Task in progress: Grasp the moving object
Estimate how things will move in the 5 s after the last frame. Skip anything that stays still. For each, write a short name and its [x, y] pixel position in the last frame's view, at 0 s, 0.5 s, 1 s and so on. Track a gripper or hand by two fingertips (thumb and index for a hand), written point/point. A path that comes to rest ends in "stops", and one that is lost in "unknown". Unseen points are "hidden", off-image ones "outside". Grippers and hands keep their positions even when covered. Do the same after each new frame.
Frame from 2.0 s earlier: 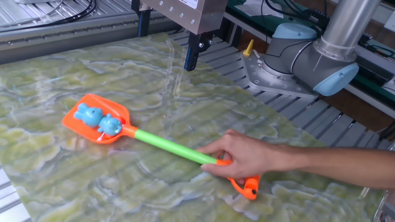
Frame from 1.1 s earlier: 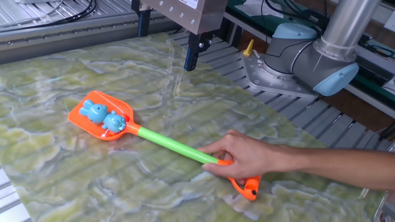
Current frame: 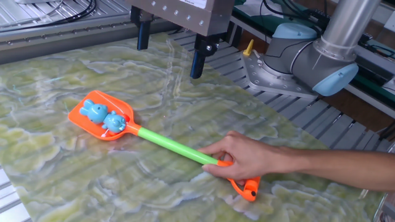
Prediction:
blue toy rabbit: [103, 117] [108, 117] [113, 115] [113, 110] stops
orange and green toy shovel: [157, 141] [163, 141] [166, 137] stops
human hand: [203, 168]/[198, 150] [208, 166]/[203, 149] [211, 162]/[206, 146] stops
gripper: [184, 70]/[151, 56] [178, 70]/[155, 61] [175, 69]/[153, 60] [173, 70]/[151, 60] [169, 71]/[147, 60] [169, 74]/[148, 63] [171, 79]/[150, 67] [175, 76]/[154, 64] [188, 73]/[167, 63] [212, 69]/[189, 63] [195, 72]/[170, 68]

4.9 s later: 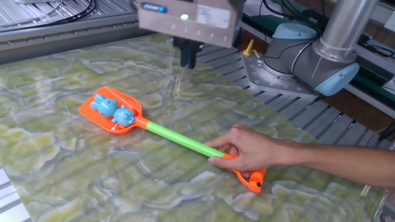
gripper: [201, 70]/[177, 65] [163, 74]/[137, 73] [117, 78]/[91, 79] [119, 91]/[96, 96] [130, 93]/[107, 98] [133, 90]/[110, 94] [121, 93]/[97, 97] [135, 89]/[100, 95] [119, 103]/[85, 111] [128, 108]/[97, 119] [132, 104]/[103, 116]

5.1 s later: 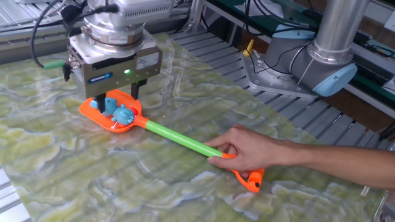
blue toy rabbit: [113, 110] [112, 108] [106, 105] [95, 110] [97, 110] [104, 107] [105, 106] [98, 109] [111, 114] [107, 115] [104, 115]
orange and green toy shovel: [164, 133] [162, 132] [156, 128] [148, 133] [149, 133] [154, 130] [154, 129] [152, 134] [160, 137] [155, 136] [150, 135]
human hand: [208, 159]/[204, 143] [206, 157]/[202, 141] [199, 154]/[196, 138] [193, 160]/[189, 144] [194, 159]/[191, 143] [198, 156]/[195, 140] [198, 154]/[194, 138] [197, 160]/[193, 144] [206, 163]/[202, 147] [201, 162]/[197, 146] [196, 161]/[192, 145]
gripper: [132, 104]/[103, 116] [144, 97]/[122, 105] [146, 78]/[112, 87] [118, 80]/[86, 89] [111, 99]/[89, 106] [119, 108]/[87, 120] [129, 111]/[99, 124] [116, 100]/[98, 109] [108, 102]/[90, 112] [129, 109]/[110, 118] [128, 111]/[93, 119]

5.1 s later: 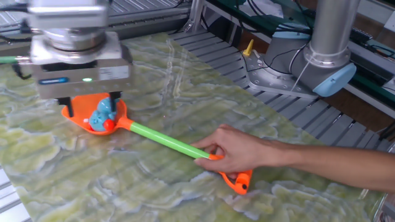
blue toy rabbit: [103, 115] [110, 118] [114, 115] [116, 112] [114, 115] [108, 125] [102, 131] [103, 120] [90, 96] [61, 73] [49, 64]
orange and green toy shovel: [149, 135] [155, 138] [161, 135] [163, 133] [158, 137] [156, 146] [158, 149] [164, 143] [166, 132] [161, 137] [165, 145]
human hand: [195, 161]/[191, 145] [203, 163]/[198, 147] [207, 160]/[203, 145] [207, 158]/[204, 143] [204, 163]/[200, 147] [205, 170]/[200, 154] [209, 173]/[204, 157] [214, 169]/[209, 152] [211, 158]/[208, 142] [206, 163]/[203, 147] [213, 171]/[209, 155]
gripper: [113, 114]/[76, 120] [109, 121]/[85, 123] [121, 123]/[98, 123] [131, 114]/[109, 113] [127, 113]/[106, 112] [123, 124]/[102, 123] [123, 136]/[101, 134] [126, 121]/[104, 117] [113, 96]/[90, 92] [70, 76]/[45, 70] [65, 70]/[40, 64]

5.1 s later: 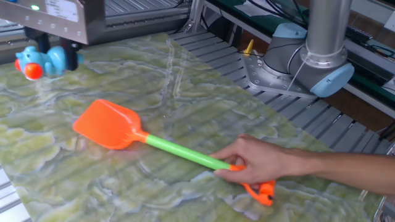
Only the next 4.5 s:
blue toy rabbit: [47, 62] [50, 68] [48, 73] [81, 67] [100, 67] [103, 74] [101, 79] [110, 93] [121, 109] [126, 115]
orange and green toy shovel: [165, 147] [184, 141] [199, 133] [173, 136] [157, 148] [157, 151] [163, 143] stops
human hand: [215, 173]/[210, 156] [230, 166]/[226, 150] [241, 158]/[238, 142] [217, 163]/[214, 146] [205, 176]/[200, 159] [206, 178]/[201, 161] [209, 170]/[205, 153] stops
gripper: [70, 71]/[46, 64] [78, 81]/[56, 73] [73, 85]/[54, 77] [111, 78]/[93, 70] [125, 74]/[108, 65] [126, 83]/[108, 74] [124, 85]/[106, 76] [134, 83]/[106, 72] [109, 87]/[84, 78] [37, 89]/[20, 79]

